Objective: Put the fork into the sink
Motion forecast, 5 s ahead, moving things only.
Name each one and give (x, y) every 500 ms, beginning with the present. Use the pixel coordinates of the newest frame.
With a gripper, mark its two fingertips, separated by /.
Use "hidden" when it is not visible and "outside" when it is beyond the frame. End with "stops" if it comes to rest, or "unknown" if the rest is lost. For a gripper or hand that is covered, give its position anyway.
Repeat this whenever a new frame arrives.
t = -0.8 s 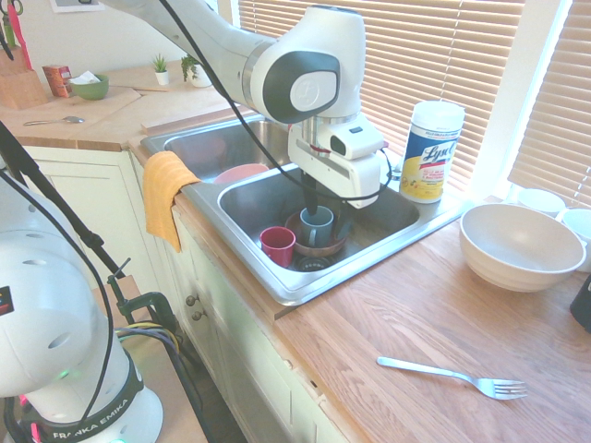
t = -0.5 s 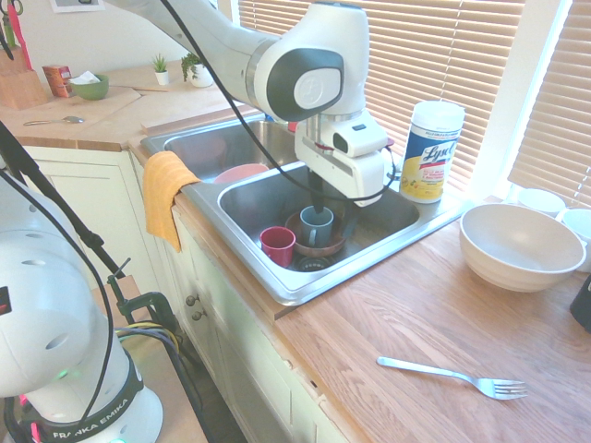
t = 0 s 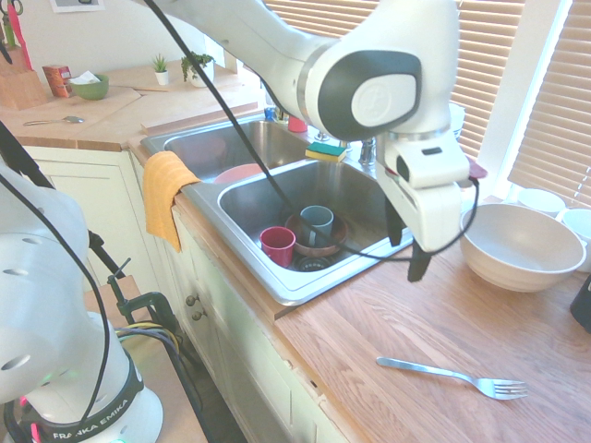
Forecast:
silver fork: (452, 376) (452, 376) (452, 372) (452, 369) (451, 363) (466, 335) (463, 250) (388, 206) (342, 226) (338, 256) hidden
gripper: (420, 282)/(402, 248) (429, 360)/(427, 316) (446, 378)/(443, 331) (461, 384)/(457, 343) (457, 369)/(456, 351) (457, 358)/(457, 356) (488, 241)/(488, 241) (379, 184)/(379, 184) (353, 219)/(353, 219) (350, 249)/(350, 249) (347, 264)/(347, 264)

